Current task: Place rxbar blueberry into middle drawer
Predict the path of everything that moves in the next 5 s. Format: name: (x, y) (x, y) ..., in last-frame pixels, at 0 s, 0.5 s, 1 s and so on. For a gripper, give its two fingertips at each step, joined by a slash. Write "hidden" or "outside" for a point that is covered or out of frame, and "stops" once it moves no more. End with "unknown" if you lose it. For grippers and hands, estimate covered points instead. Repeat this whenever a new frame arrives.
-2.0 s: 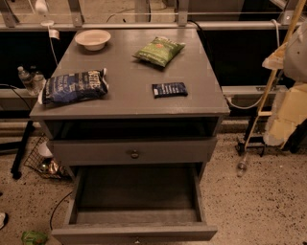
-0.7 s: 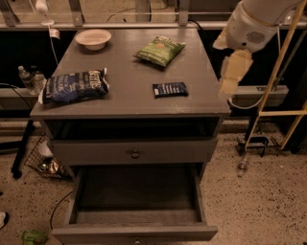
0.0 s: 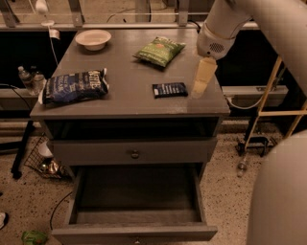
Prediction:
dark blue RXBAR snack bar: (170, 90) (170, 90) (170, 90) (170, 90) (170, 90) (171, 88) (178, 81) (191, 97) (191, 117) (191, 123) (193, 140)
robot gripper with yellow fingers: (196, 96)/(198, 51) (186, 99)/(189, 55) (178, 101)/(181, 60) (174, 104)/(176, 64) (171, 103)/(173, 66) (172, 93)/(174, 80) (180, 87)/(181, 73) (194, 104)/(193, 86) (194, 126)/(192, 106) (194, 132)/(191, 112) (195, 149)/(190, 130)

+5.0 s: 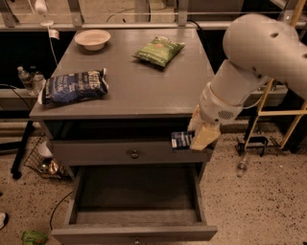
dark blue RXBAR snack bar: (193, 140) (186, 162) (179, 183) (174, 189) (168, 196) (159, 197) (150, 199) (149, 200) (148, 204) (161, 220) (161, 223)
robot gripper with yellow fingers: (195, 149)/(190, 130) (189, 170)/(185, 152) (184, 191)/(180, 174) (176, 197)/(173, 181) (169, 203)/(167, 187) (159, 205)/(158, 189) (150, 207)/(149, 191) (149, 207)/(148, 192) (149, 209)/(147, 194) (152, 222)/(149, 180) (161, 226)/(158, 177)

